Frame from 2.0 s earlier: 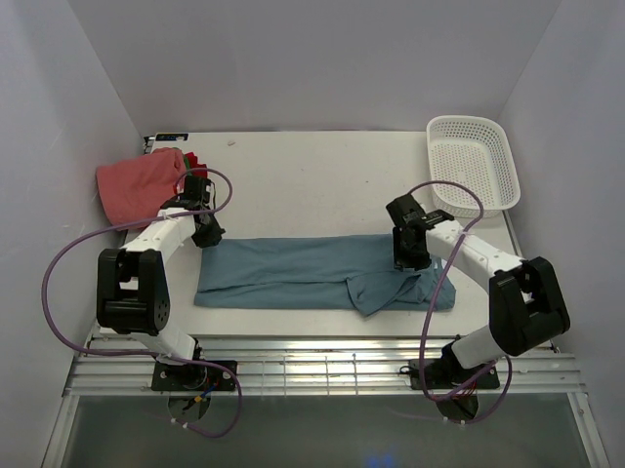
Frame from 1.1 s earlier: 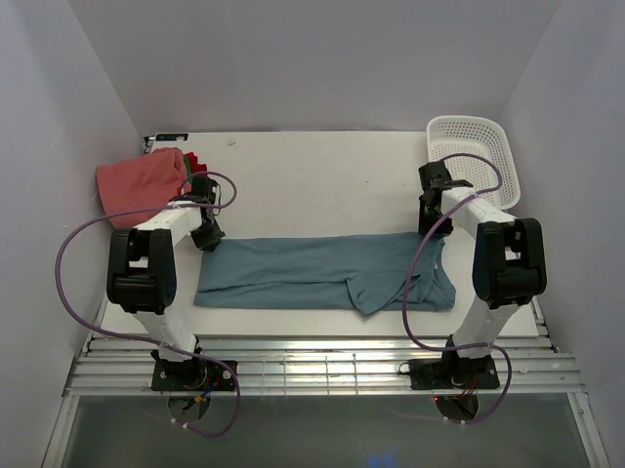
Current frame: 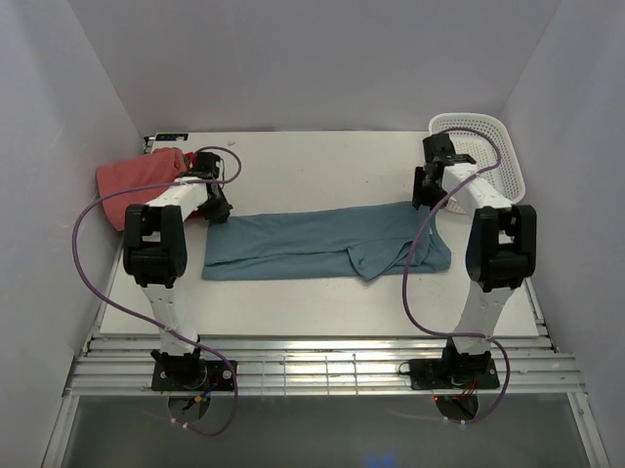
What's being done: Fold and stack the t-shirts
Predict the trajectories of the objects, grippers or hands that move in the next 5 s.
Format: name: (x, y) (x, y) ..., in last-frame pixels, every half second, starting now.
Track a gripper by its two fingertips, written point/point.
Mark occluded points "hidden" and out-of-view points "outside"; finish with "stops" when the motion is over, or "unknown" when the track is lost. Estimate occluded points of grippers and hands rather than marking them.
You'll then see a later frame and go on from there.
blue t-shirt: (326, 243) (326, 243) (326, 243) (326, 243) (326, 243) (326, 243) (326, 243) (325, 247) (317, 248) stops
robot's left gripper: (222, 221)/(224, 220) (226, 206)/(230, 204) (224, 221)/(228, 220) (222, 222)/(226, 221) (222, 223)/(225, 221) (219, 230)/(224, 229) (223, 245)/(225, 244) (238, 278)/(238, 278) (242, 305)/(242, 305) (271, 317)/(271, 317) (296, 316)/(296, 316)
robot's right gripper: (418, 208)/(430, 209) (409, 237)/(421, 238) (415, 247)/(415, 247) (419, 248)/(419, 248) (414, 260)/(414, 260) (415, 260)/(428, 261) (411, 258)/(411, 258) (405, 244)/(405, 244) (394, 202)/(394, 202) (362, 175)/(362, 176) (355, 154)/(358, 157)

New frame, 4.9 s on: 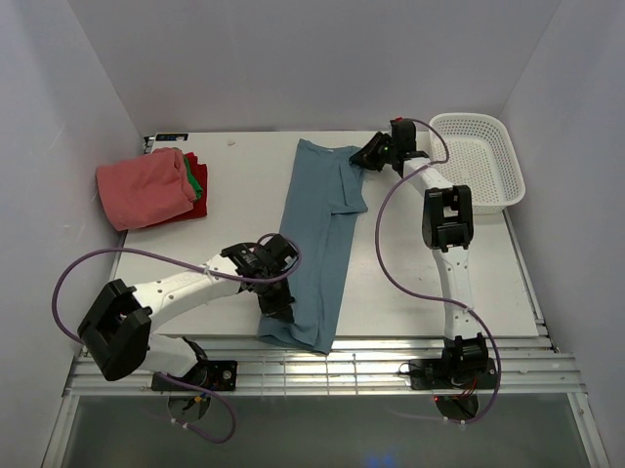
blue t-shirt: (316, 246) (316, 246) (316, 246) (316, 246) (316, 246) (316, 246) (316, 246) (318, 249) (321, 246) (323, 235) (323, 223)
robot's left gripper: (293, 320)/(293, 320) (292, 298)/(300, 296) (259, 325)/(269, 323) (256, 327)/(266, 325) (252, 325)/(263, 323) (249, 332)/(260, 330) (257, 331)/(260, 331) (267, 340)/(267, 340) (293, 326)/(293, 326) (293, 291)/(293, 291) (305, 251)/(305, 251)
robot's right gripper: (353, 158)/(354, 160) (375, 114)/(396, 114) (342, 301)/(365, 296) (322, 339)/(345, 334) (312, 344)/(336, 338) (309, 344)/(332, 339) (319, 345)/(326, 344) (332, 351)/(332, 351) (339, 340)/(339, 340) (355, 299)/(355, 299) (351, 259)/(351, 259)

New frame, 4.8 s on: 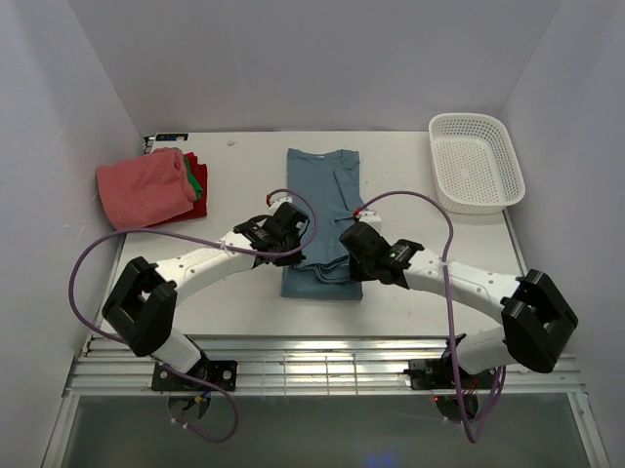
blue t-shirt: (323, 224) (323, 219) (323, 214) (322, 210) (322, 210) (322, 210) (322, 210) (322, 210) (323, 218) (326, 234) (326, 241)
robot's left gripper: (298, 260)/(298, 260) (294, 236)/(294, 236) (301, 223)/(301, 223) (290, 214)/(298, 213) (298, 192)/(304, 190) (330, 248)/(330, 248) (327, 256)/(327, 256) (328, 256)/(328, 256) (326, 265)/(326, 265) (333, 290)/(333, 290) (318, 274)/(327, 273)
robot's right gripper: (354, 270)/(354, 270) (351, 240)/(351, 240) (354, 230)/(354, 230) (354, 223)/(357, 223) (354, 194)/(359, 193) (335, 234)/(335, 234) (334, 232)/(334, 232) (329, 237)/(329, 237) (332, 238)/(332, 238) (335, 212)/(335, 212) (348, 244)/(364, 243)

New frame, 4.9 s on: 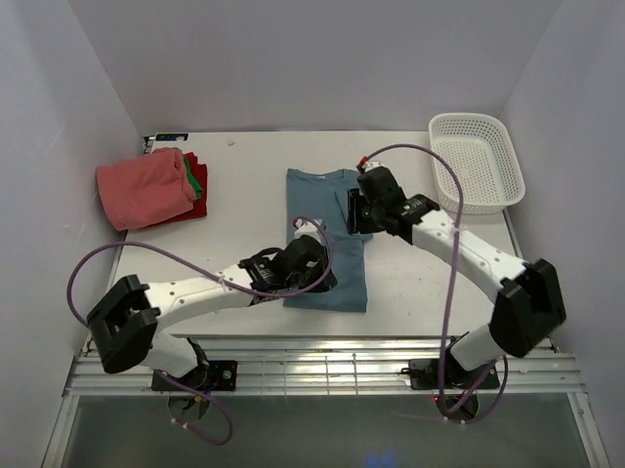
blue t-shirt: (326, 241) (326, 241) (326, 241) (326, 241) (326, 241) (329, 246) (333, 252) (328, 257) (327, 248) (329, 245) (331, 240)
robot's left gripper: (331, 282)/(336, 282) (284, 301)/(296, 301) (280, 302)/(295, 302) (278, 297)/(295, 295) (280, 297)/(296, 295) (289, 297)/(290, 296) (291, 308)/(292, 308) (298, 318)/(299, 318) (302, 273)/(303, 273) (299, 237)/(300, 237) (299, 229)/(300, 229)
robot's right gripper: (348, 225)/(360, 224) (350, 293)/(369, 293) (345, 295)/(364, 295) (346, 298)/(365, 298) (353, 305)/(372, 306) (340, 304)/(355, 303) (359, 317)/(359, 317) (355, 319)/(355, 319) (360, 274)/(360, 274) (364, 239)/(364, 239) (362, 228)/(362, 228)

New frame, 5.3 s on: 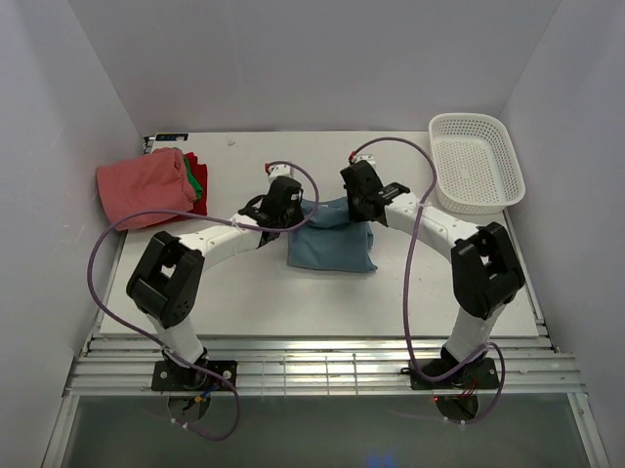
blue t-shirt: (331, 235) (328, 222) (328, 222) (328, 222) (328, 222) (328, 223) (330, 225) (325, 225) (270, 202) (216, 170) (178, 165)
robot's left gripper: (300, 214)/(300, 214) (282, 189)/(298, 186) (273, 200)/(301, 193) (267, 209)/(291, 200) (282, 229)/(302, 220) (288, 224)/(307, 216) (316, 222)/(335, 216) (330, 226)/(330, 226) (284, 201)/(285, 200) (225, 173)/(225, 173) (159, 157)/(159, 157)
robot's right gripper: (359, 213)/(359, 213) (353, 192)/(369, 190) (347, 191)/(347, 191) (341, 226)/(341, 226) (341, 227)/(341, 227) (341, 227)/(341, 227) (339, 229)/(339, 229) (342, 234)/(342, 234) (350, 214)/(355, 214) (362, 244)/(367, 243) (367, 254)/(372, 254)

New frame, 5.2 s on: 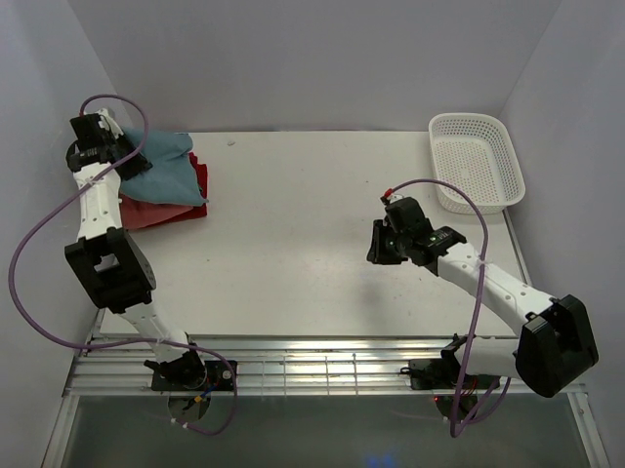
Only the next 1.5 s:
blue t-shirt: (162, 169) (149, 173) (146, 177) (146, 178)
robot's left gripper: (148, 165)/(148, 165) (130, 179)/(135, 175) (77, 161)/(100, 137) (165, 179)/(191, 164)
robot's right gripper: (369, 257)/(374, 257) (373, 263)/(378, 263) (374, 261)/(380, 261) (371, 244)/(377, 245)

